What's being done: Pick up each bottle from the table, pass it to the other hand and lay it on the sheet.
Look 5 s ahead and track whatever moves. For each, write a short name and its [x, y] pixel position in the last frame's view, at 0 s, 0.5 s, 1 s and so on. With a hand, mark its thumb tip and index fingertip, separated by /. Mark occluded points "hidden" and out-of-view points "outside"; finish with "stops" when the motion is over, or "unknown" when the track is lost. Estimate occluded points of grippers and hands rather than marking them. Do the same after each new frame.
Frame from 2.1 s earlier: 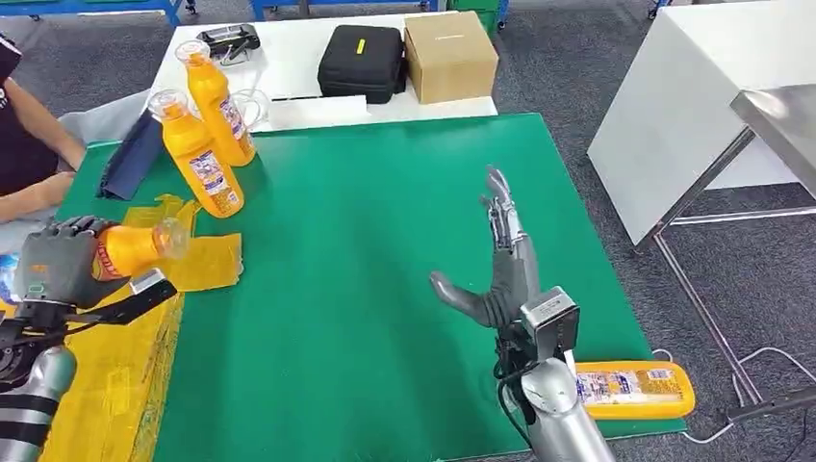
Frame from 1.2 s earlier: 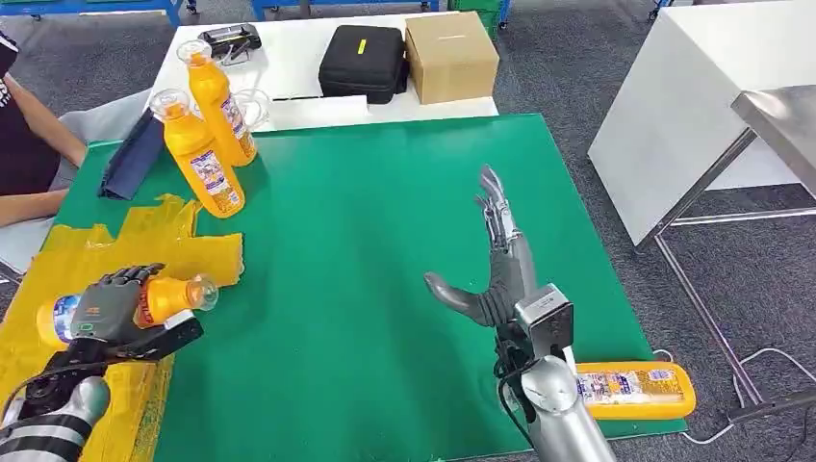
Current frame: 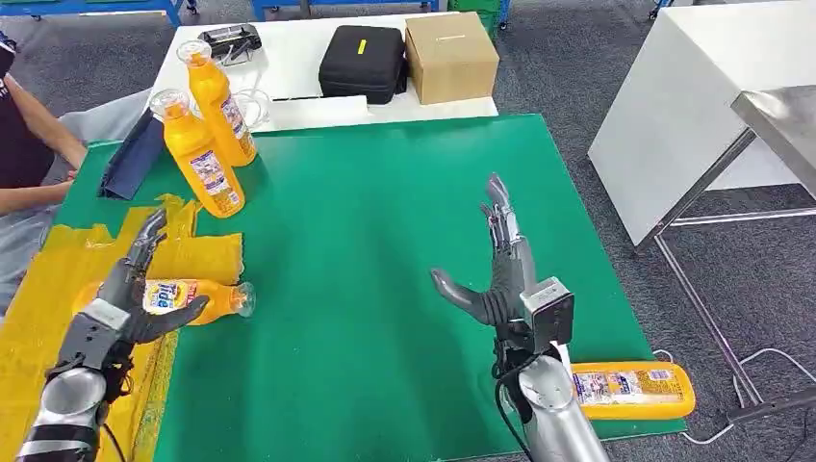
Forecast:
orange detergent bottle: [159, 301] [159, 301] [159, 301] [159, 301] [159, 301] [159, 301] [159, 301] [124, 290] [20, 190] [138, 140] [145, 140]
orange detergent bottle: [600, 391] [600, 391] [600, 391] [600, 391] [600, 391] [600, 391] [600, 391] [600, 394] [592, 388] [511, 366] [493, 311]
left robot hand: [207, 299]/[163, 212] [206, 299]/[157, 209] [216, 304]/[167, 214] [220, 304]/[173, 215] [221, 307]/[176, 218] [221, 308]/[175, 219] [221, 310]/[177, 223] [220, 312]/[178, 225] [222, 317]/[179, 227] stops
right robot hand: [432, 271]/[493, 175] [418, 336]/[436, 222] [440, 389]/[432, 272] [499, 430]/[482, 339] [523, 453]/[527, 353] [554, 454]/[563, 349] [583, 444]/[587, 352] [599, 434]/[598, 359] [607, 424]/[603, 360] [535, 401]/[519, 334] [491, 352]/[505, 283]
human hand on the left: [69, 182]/[77, 188] [65, 191]/[72, 195] [64, 189]/[73, 191] [64, 191]/[72, 195] [64, 191]/[71, 195] [72, 163]/[82, 169] [105, 225]/[101, 257] [73, 249]/[82, 294] [54, 176]/[89, 204] [143, 166]/[177, 168] [150, 170]/[184, 174]

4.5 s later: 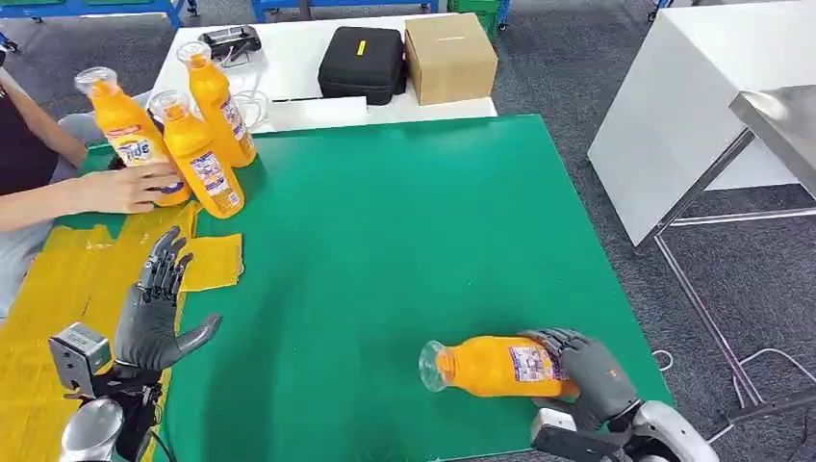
orange detergent bottle: [511, 366] [493, 311] [431, 294] [369, 276] [319, 262] [323, 262] [327, 263] [336, 272] [341, 285] [351, 287] [372, 272]
left robot hand: [219, 318]/[177, 227] [222, 319]/[180, 230] [253, 309]/[222, 213] [285, 298]/[264, 196] [310, 290]/[296, 186] [314, 291]/[286, 205] [318, 294]/[283, 216] [327, 302]/[309, 197] [332, 311]/[321, 192] [329, 315]/[317, 196] [315, 309]/[300, 199]
right robot hand: [535, 401]/[519, 334] [491, 352]/[505, 283] [431, 337]/[447, 270] [371, 322]/[388, 256] [323, 310]/[342, 245] [324, 310]/[346, 247] [325, 312]/[352, 251] [327, 320]/[363, 264] [321, 329]/[362, 272] [322, 328]/[366, 271] [338, 308]/[389, 259]
human hand on the left: [143, 166]/[177, 168] [150, 170]/[184, 174] outside outside outside outside outside [51, 130]/[65, 145] [64, 142]/[75, 145] [74, 159]/[82, 153] [69, 174]/[76, 173]

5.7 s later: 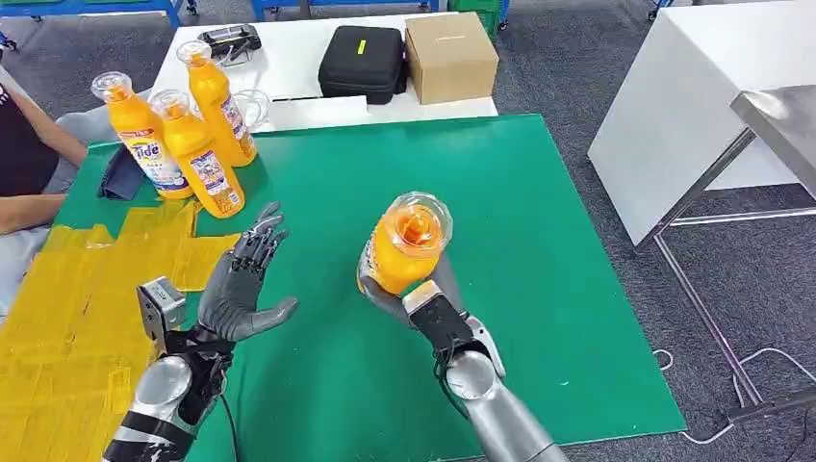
orange detergent bottle: [400, 250] [358, 259] [303, 274] [298, 272] [284, 272] [276, 273] [268, 275] [259, 276] stops
left robot hand: [296, 301]/[277, 203] [304, 303]/[289, 201] [316, 315]/[305, 202] [312, 314]/[302, 203] [306, 310]/[296, 221] [301, 313]/[287, 216] [296, 315]/[278, 211] [290, 316]/[271, 208] [285, 316]/[272, 219] [283, 315]/[279, 235] [289, 307]/[284, 229]
right robot hand: [362, 280]/[421, 243] [338, 292]/[383, 239] [310, 325]/[321, 241] [306, 324]/[314, 241] [298, 322]/[301, 240] [290, 321]/[294, 243] [283, 320]/[287, 246] [275, 319]/[279, 247] [268, 319]/[273, 247] [266, 322]/[273, 249] [277, 331]/[288, 247]

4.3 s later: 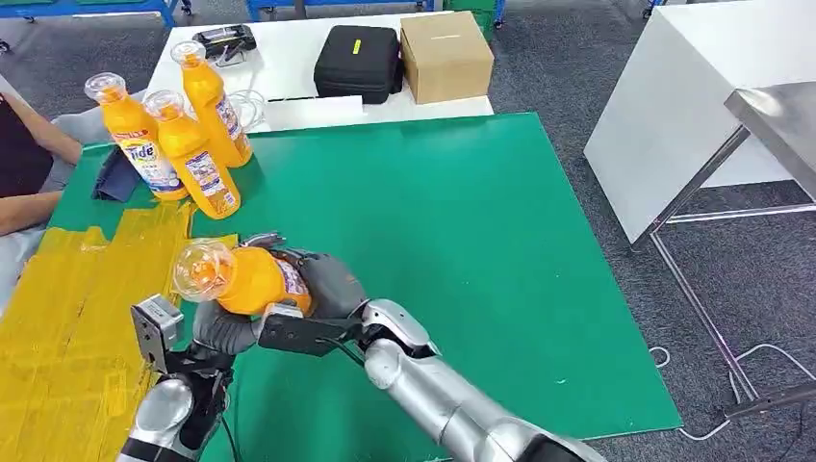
orange detergent bottle: [249, 280] [250, 281] [259, 274] [243, 259] [180, 219] [163, 259] [157, 276] [160, 281] [152, 327] [153, 326] [165, 246]
left robot hand: [283, 317]/[278, 235] [283, 314]/[281, 236] [298, 297]/[288, 219] [283, 274]/[261, 203] [210, 249]/[191, 181] [198, 282]/[181, 216] [189, 297]/[170, 234] [194, 282]/[155, 221] [223, 297]/[169, 229] [250, 339]/[210, 260] [259, 340]/[220, 258]
right robot hand: [265, 320]/[272, 249] [268, 324]/[275, 250] [292, 341]/[307, 243] [307, 332]/[339, 219] [348, 318]/[398, 190] [382, 310]/[438, 183] [401, 306]/[459, 180] [402, 308]/[459, 187] [429, 321]/[487, 215] [460, 339]/[521, 245] [464, 340]/[527, 249]
human hand on the left: [57, 193]/[65, 198] [57, 193]/[65, 198] [59, 193]/[66, 198] [56, 198]/[64, 203] [56, 198]/[64, 203] [56, 198]/[64, 203] [55, 199]/[63, 204] [55, 200]/[62, 205] [56, 198]/[64, 203] outside [117, 199]/[150, 241]

